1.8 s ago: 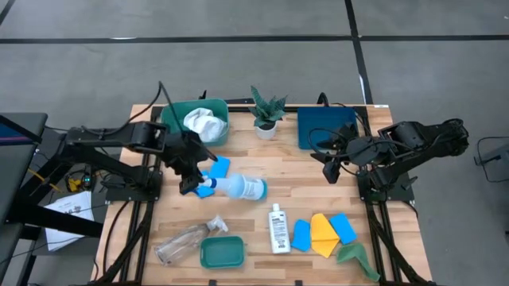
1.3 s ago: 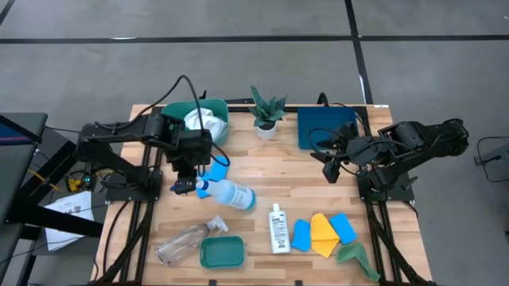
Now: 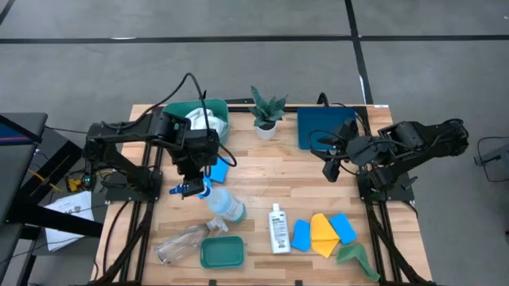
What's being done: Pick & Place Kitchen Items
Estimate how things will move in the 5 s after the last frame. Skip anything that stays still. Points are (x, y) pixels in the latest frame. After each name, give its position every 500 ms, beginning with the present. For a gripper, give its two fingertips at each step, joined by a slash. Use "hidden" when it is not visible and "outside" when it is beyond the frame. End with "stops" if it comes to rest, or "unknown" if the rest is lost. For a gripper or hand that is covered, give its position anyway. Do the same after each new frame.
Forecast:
spray bottle with blue nozzle: (216, 201) (216, 185) (216, 183) (216, 183) (217, 181) (217, 180) (220, 180) (222, 180) (225, 178) (227, 177) (241, 167)
robot's left gripper: (200, 185)/(200, 186) (197, 174)/(198, 175) (198, 172)/(198, 173) (199, 169)/(199, 170) (199, 170)/(199, 171) (199, 169)/(199, 170) (201, 168)/(201, 169) (205, 167)/(205, 168) (207, 164)/(207, 166) (203, 158)/(203, 164) (185, 134)/(188, 144)
robot's right gripper: (312, 150)/(317, 140) (312, 149)/(317, 139) (308, 149)/(312, 139) (265, 168)/(265, 157) (232, 176)/(230, 157) (210, 182)/(208, 164) (200, 179)/(199, 162) (201, 178)/(201, 161) (203, 178)/(203, 169) (205, 176)/(205, 168) (226, 154)/(227, 148)

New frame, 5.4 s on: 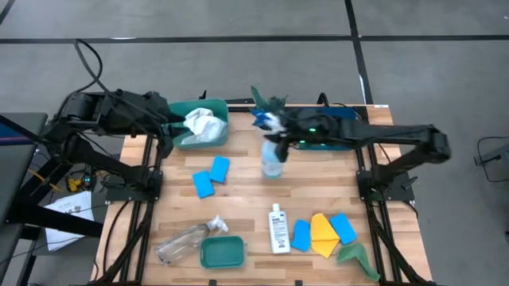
spray bottle with blue nozzle: (271, 148) (316, 123) (343, 110) (350, 103) (348, 102) (345, 107) stops
robot's left gripper: (186, 121)/(189, 129) (199, 115)/(202, 122) (209, 114)/(212, 120) (218, 124)/(221, 129) (223, 127)/(226, 132) (224, 130)/(227, 136) stops
robot's right gripper: (268, 133)/(271, 128) (315, 107)/(320, 103) (341, 88)/(347, 85) (349, 83)/(356, 82) (351, 81)/(357, 82) (349, 85)/(356, 86) (350, 85)/(356, 87) (348, 84)/(364, 88) (344, 84)/(364, 89) (343, 91)/(362, 96) (321, 107)/(339, 107)

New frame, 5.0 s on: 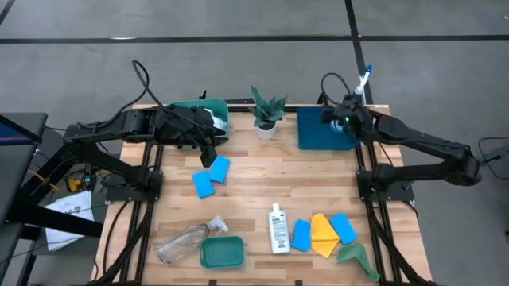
blue sponge with dark scouring side: (343, 228) (343, 228) (343, 228) (343, 228) (343, 228) (342, 228) (340, 230) (337, 231) (334, 223) (329, 203) (332, 194)
yellow cloth: (324, 235) (324, 235) (324, 235) (324, 235) (324, 235) (324, 235) (322, 236) (319, 237) (314, 233) (312, 223) (316, 220)
robot's left gripper: (225, 134)/(228, 139) (227, 132)/(230, 138) (231, 128)/(233, 134) (231, 128)/(233, 134) (232, 127)/(235, 133) (233, 126)/(236, 131) (235, 124)/(237, 130) (238, 126)/(240, 131) (238, 126)/(240, 132) (241, 137)/(244, 141) (262, 154)/(265, 156)
robot's right gripper: (321, 107)/(339, 107) (310, 145)/(320, 137) (320, 175)/(331, 171) (336, 200)/(349, 195) (342, 211)/(357, 206) (342, 227)/(355, 223) (344, 227)/(354, 224) (342, 233)/(345, 231) (339, 224)/(339, 224) (332, 199)/(332, 199) (329, 186)/(329, 186)

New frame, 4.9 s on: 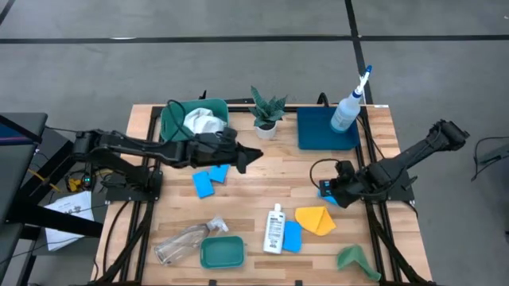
blue sponge with dark scouring side: (332, 194) (332, 194) (333, 195) (332, 195) (315, 192) (304, 186) (299, 179) (295, 169) (287, 158) (275, 163) (269, 171)
yellow cloth: (316, 220) (316, 220) (316, 220) (316, 220) (310, 218) (305, 213) (304, 210) stops
robot's left gripper: (261, 151)/(263, 153) (263, 155)/(265, 157) (265, 163)/(266, 165) (265, 165)/(266, 167) (265, 165)/(266, 167) (257, 169)/(259, 170) (271, 169)/(275, 169) (272, 167)/(277, 167) (274, 165)/(279, 164) (273, 165)/(278, 164) (272, 169)/(274, 169)
robot's right gripper: (328, 188)/(328, 188) (333, 189)/(337, 187) (332, 193)/(339, 187) (332, 195)/(337, 191) (318, 191)/(319, 191) (309, 184)/(309, 184) (306, 180)/(306, 180) (298, 168)/(298, 168) (292, 160)/(292, 160) (277, 165)/(277, 165) (278, 167)/(278, 167)

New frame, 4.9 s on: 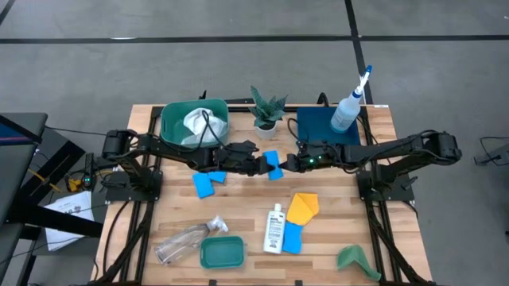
blue sponge with dark scouring side: (273, 165) (253, 194) (233, 223) (215, 250) (215, 260) (223, 256) (225, 253) (223, 253) (222, 253) (222, 253) (219, 256)
robot's left gripper: (272, 169)/(275, 168) (264, 174)/(264, 174) (238, 207)/(238, 207) (207, 252)/(207, 253) (209, 261)/(209, 261) (221, 250)/(221, 250) (219, 252)/(219, 252) (217, 254)/(217, 254) stops

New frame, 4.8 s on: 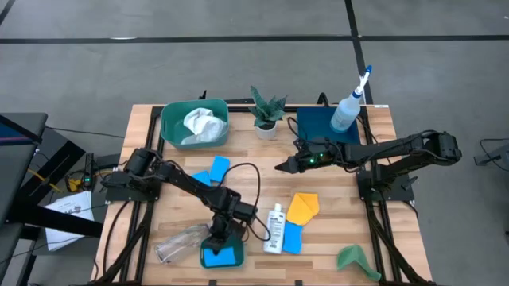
robot's left gripper: (215, 254)/(215, 254) (216, 252)/(215, 254) (218, 248)/(215, 254) (219, 248)/(216, 253) (223, 235)/(222, 238) (208, 251)/(208, 251) (224, 263)/(224, 263) (229, 259)/(229, 259) (230, 250)/(230, 250) (223, 196)/(223, 196) (205, 183)/(207, 191)

